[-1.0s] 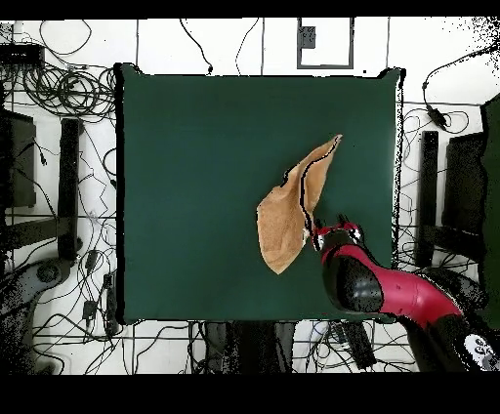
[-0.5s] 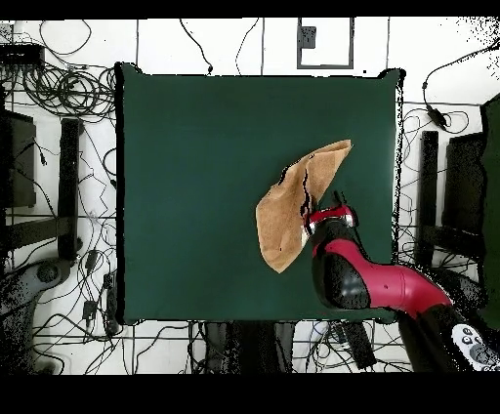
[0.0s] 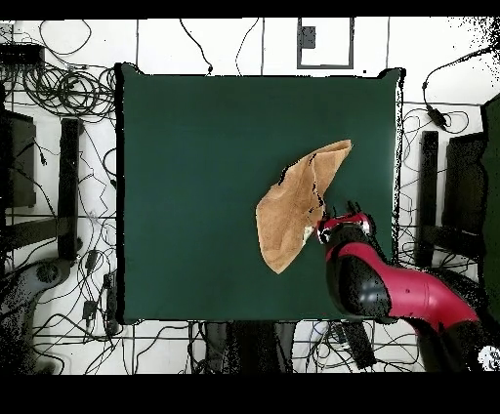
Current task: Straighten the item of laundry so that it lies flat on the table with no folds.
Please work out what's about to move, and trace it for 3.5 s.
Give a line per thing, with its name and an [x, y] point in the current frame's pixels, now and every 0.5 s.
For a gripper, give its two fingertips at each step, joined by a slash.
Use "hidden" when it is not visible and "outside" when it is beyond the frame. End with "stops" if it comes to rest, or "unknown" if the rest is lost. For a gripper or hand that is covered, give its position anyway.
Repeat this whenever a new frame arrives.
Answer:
gripper: [331, 207]/[348, 203] [352, 221]/[370, 219] [360, 225]/[379, 224] [329, 206]/[348, 203] [300, 206]/[317, 203] [290, 210]/[306, 207] [286, 204]/[302, 201] [295, 204]/[312, 201]

